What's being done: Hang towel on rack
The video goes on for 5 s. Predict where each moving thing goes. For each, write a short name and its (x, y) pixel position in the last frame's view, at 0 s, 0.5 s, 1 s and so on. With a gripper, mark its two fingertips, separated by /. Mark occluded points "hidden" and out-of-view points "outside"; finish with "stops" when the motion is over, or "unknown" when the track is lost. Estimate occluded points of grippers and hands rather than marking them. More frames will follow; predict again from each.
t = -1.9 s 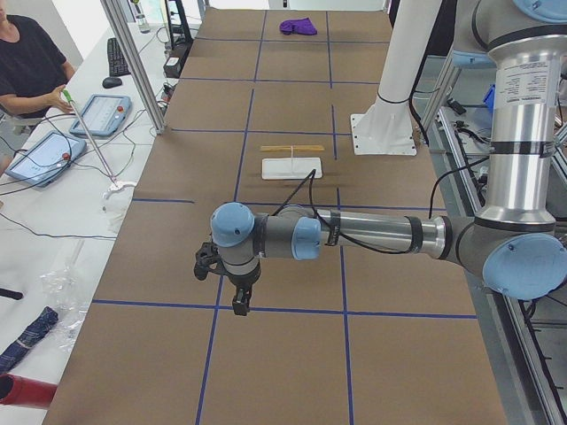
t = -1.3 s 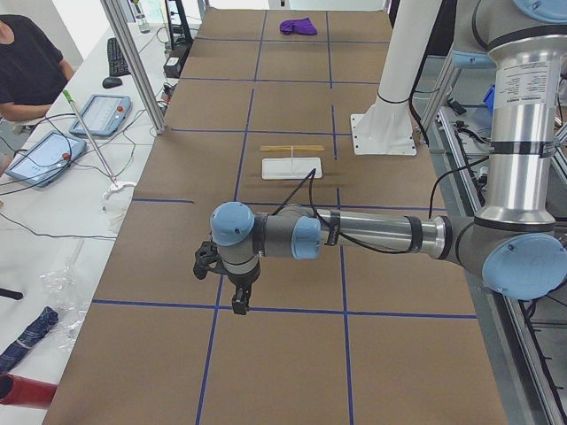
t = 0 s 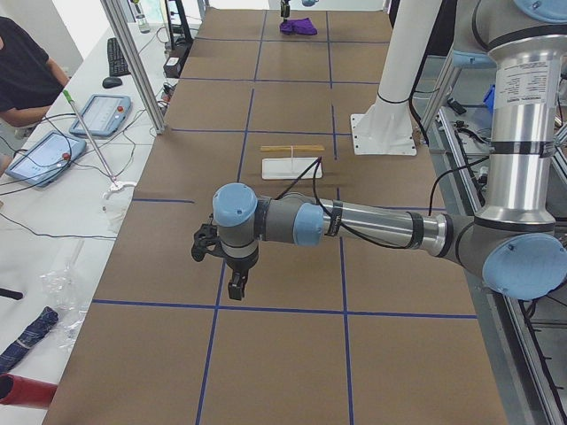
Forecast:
purple towel: (299, 27) (299, 27) (299, 27) (298, 27) (296, 27) (294, 27) (278, 22) (259, 16) (255, 28) (253, 44) (255, 59)
robot's left gripper: (240, 295)/(249, 264) (239, 293)/(249, 262) (239, 291)/(248, 261) (238, 290)/(247, 260) (236, 288)/(246, 258) (236, 288)/(246, 258) (235, 287)/(246, 257) (218, 262)/(231, 234) (193, 195)/(205, 171) (214, 140)/(219, 116) (244, 112)/(241, 88)
robot's right gripper: (285, 26)/(282, 20) (294, 32)/(292, 26) (297, 32)/(295, 25) (298, 32)/(296, 25) (296, 31)/(295, 30) (291, 26)/(291, 25) (279, 9)/(279, 9) outside (248, 5)/(248, 5) (248, 21)/(247, 21) (257, 45)/(257, 45)

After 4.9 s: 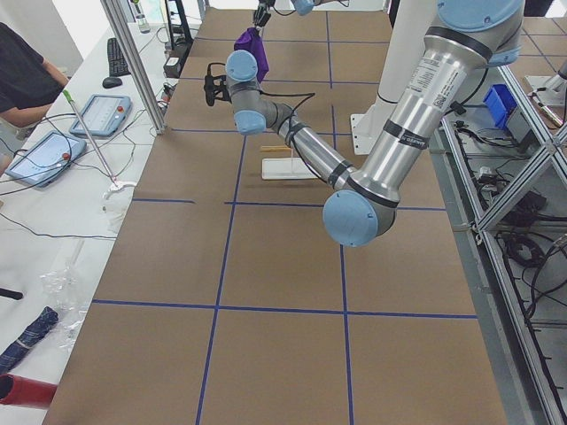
purple towel: (252, 55) (261, 70) (270, 85) (274, 87) (275, 88) (274, 93) (273, 100) (272, 100) (270, 97) (269, 93) (278, 97)
robot's left gripper: (238, 121)/(237, 97) (257, 95)/(252, 72) (267, 84)/(262, 61) (265, 80)/(260, 57) (264, 76)/(261, 59) (263, 68)/(263, 67) (263, 67)/(263, 67) (263, 67)/(263, 67) (264, 64)/(263, 64) (264, 53)/(264, 53) (272, 50)/(271, 49)
robot's right gripper: (255, 38)/(254, 38) (265, 61)/(264, 61) (271, 69)/(271, 69) (274, 67)/(274, 67) (275, 67)/(274, 67) (275, 67)/(274, 67) (275, 66)/(273, 66) (281, 63)/(272, 61) (292, 51)/(284, 47) (290, 43)/(284, 33) (283, 24)/(277, 13)

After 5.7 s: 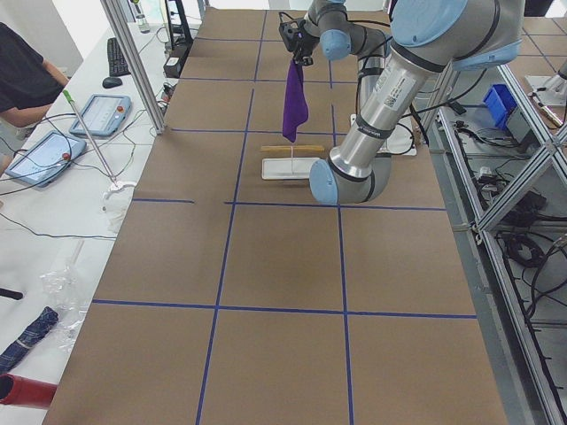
purple towel: (294, 104) (296, 120) (297, 135) (294, 147) (293, 155) (293, 160) stops
robot's left gripper: (293, 66)/(293, 66) (299, 86)/(299, 86) (295, 122)/(295, 122) (293, 158)/(292, 158) (291, 170)/(290, 169) (296, 175)/(289, 166) (285, 176)/(283, 165) (249, 185)/(254, 171) (222, 214)/(231, 195) (227, 283)/(236, 254) (241, 315)/(246, 282)
robot's right gripper: outside outside outside (283, 2)/outside (286, 4)/outside (290, 9)/(286, 1) (291, 10)/(288, 3) stops

